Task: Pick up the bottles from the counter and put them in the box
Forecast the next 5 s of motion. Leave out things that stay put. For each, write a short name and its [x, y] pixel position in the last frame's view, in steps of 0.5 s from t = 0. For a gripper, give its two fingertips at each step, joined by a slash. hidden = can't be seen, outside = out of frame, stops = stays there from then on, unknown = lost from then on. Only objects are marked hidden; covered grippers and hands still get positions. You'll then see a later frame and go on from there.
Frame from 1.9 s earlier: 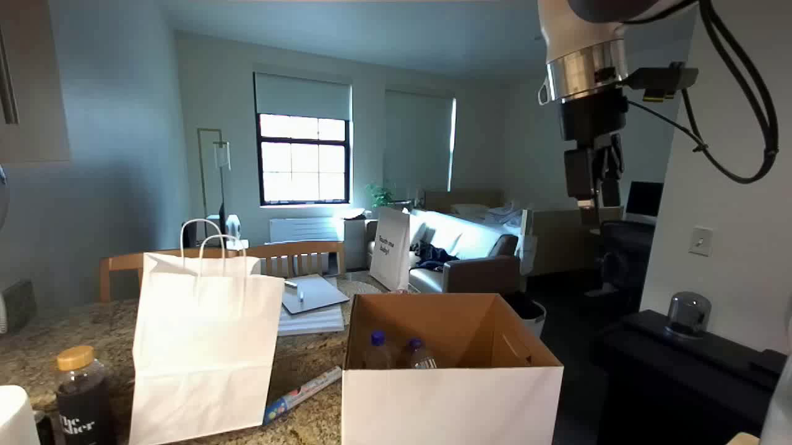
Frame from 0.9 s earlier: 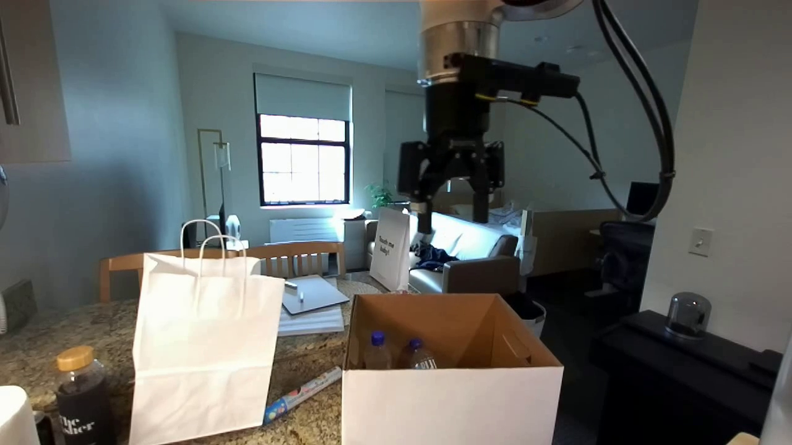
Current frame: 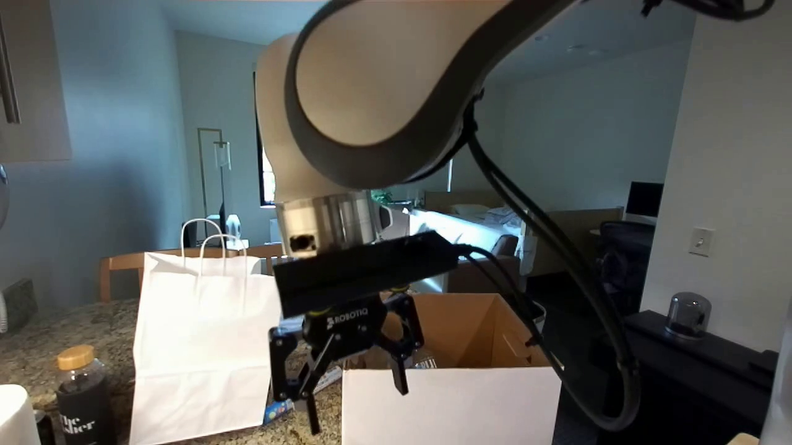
gripper: [400, 388]/[321, 422] [393, 422]/outside [376, 400]/[305, 433] [362, 424]/outside outside outside outside outside outside outside outside

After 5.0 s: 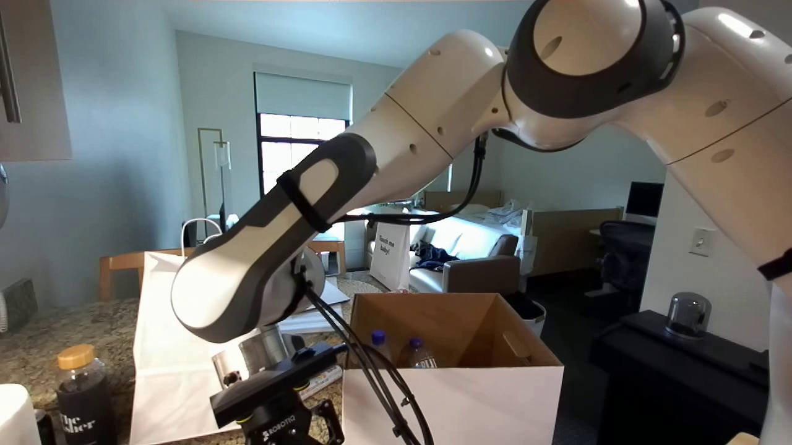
Fiji water bottle with red flower: hidden hidden hidden hidden [317, 435] [355, 383] [430, 303] [476, 285] [494, 313] [496, 320] [502, 300]
gripper: outside outside outside outside outside [366, 349]/[344, 357] [446, 259]/[428, 262] [515, 224]/[498, 224] [512, 277]/[494, 279] [514, 285]/[495, 287] [521, 268]/[502, 268]

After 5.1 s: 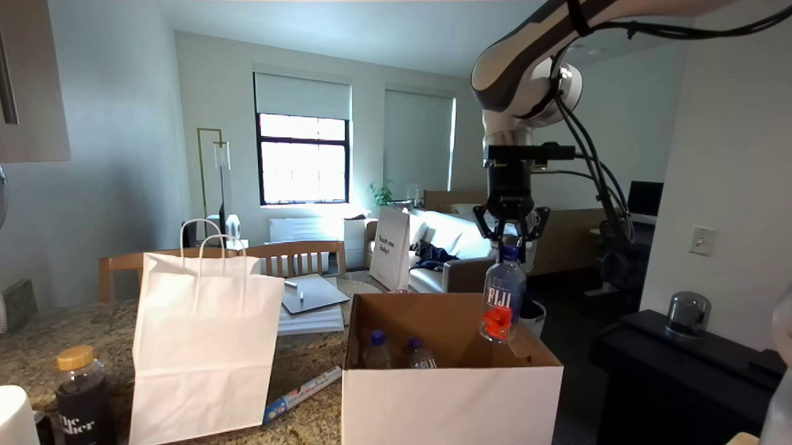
Fiji water bottle with red flower: [502, 297] [499, 284] [475, 294] [460, 343] [462, 372] stops
gripper: [522, 264]/[503, 264] [523, 250]/[504, 250] [484, 258]/[467, 257] [472, 323]/[455, 322] [467, 353]/[452, 351] [472, 363]/[458, 360] [482, 355]/[457, 348] [477, 335]/[441, 325] [473, 296]/[428, 291] [459, 296]/[401, 304] [457, 301]/[396, 312]

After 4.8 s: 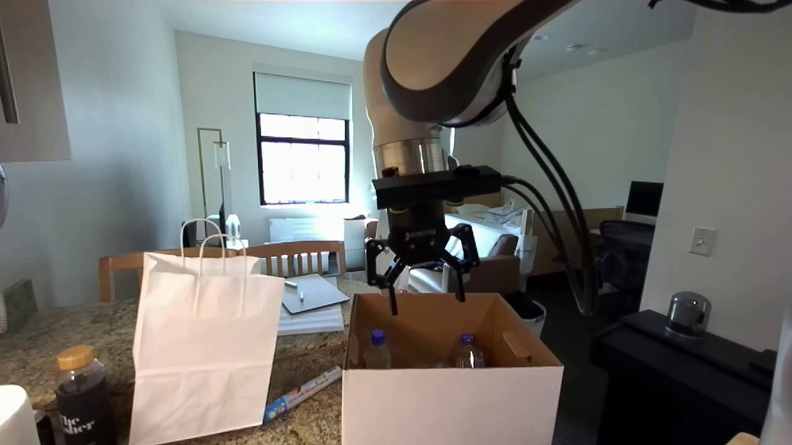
gripper: [459, 300]/[398, 312] [420, 327]/[359, 344] [345, 393]/[277, 438] outside outside outside outside outside outside outside outside

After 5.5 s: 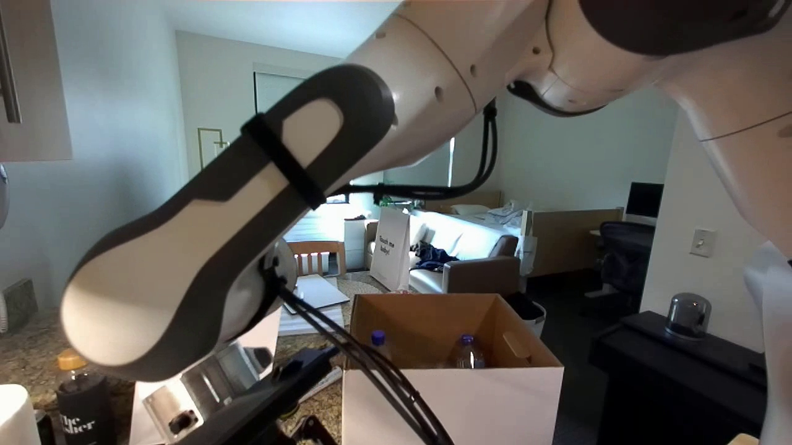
clear water bottle with blue cap: hidden hidden hidden hidden hidden hidden [252, 443] [311, 344] [376, 258] [467, 256] [459, 310]
gripper: outside outside outside outside outside outside outside [323, 321]/[296, 324] [397, 215]/[376, 211] [490, 218]/[471, 214] [464, 286]/[447, 281]

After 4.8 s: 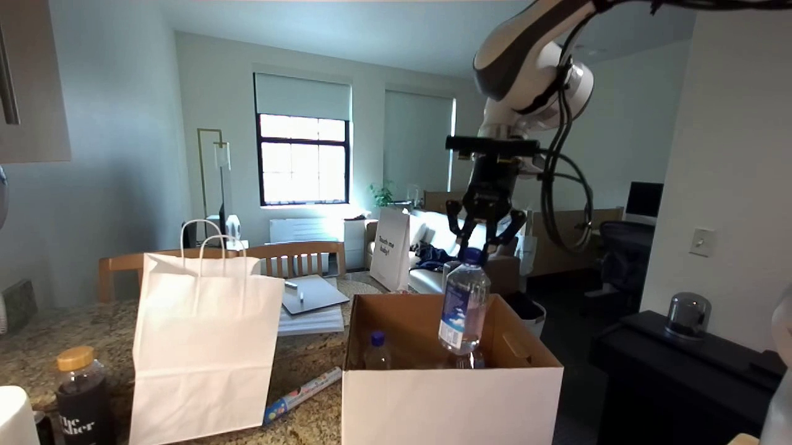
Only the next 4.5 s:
clear water bottle with blue cap: [464, 304] [453, 319] [468, 339] [466, 357] [464, 375] [440, 377] [416, 380] [394, 382] hidden hidden
gripper: [481, 268]/[462, 263] [465, 284]/[451, 278] [478, 305]/[468, 297] [469, 333]/[460, 325] [472, 343]/[464, 334] [462, 340]/[453, 331] [412, 330]/[402, 321] [396, 363]/[388, 353] [397, 378]/[391, 369] [401, 380]/[391, 364]

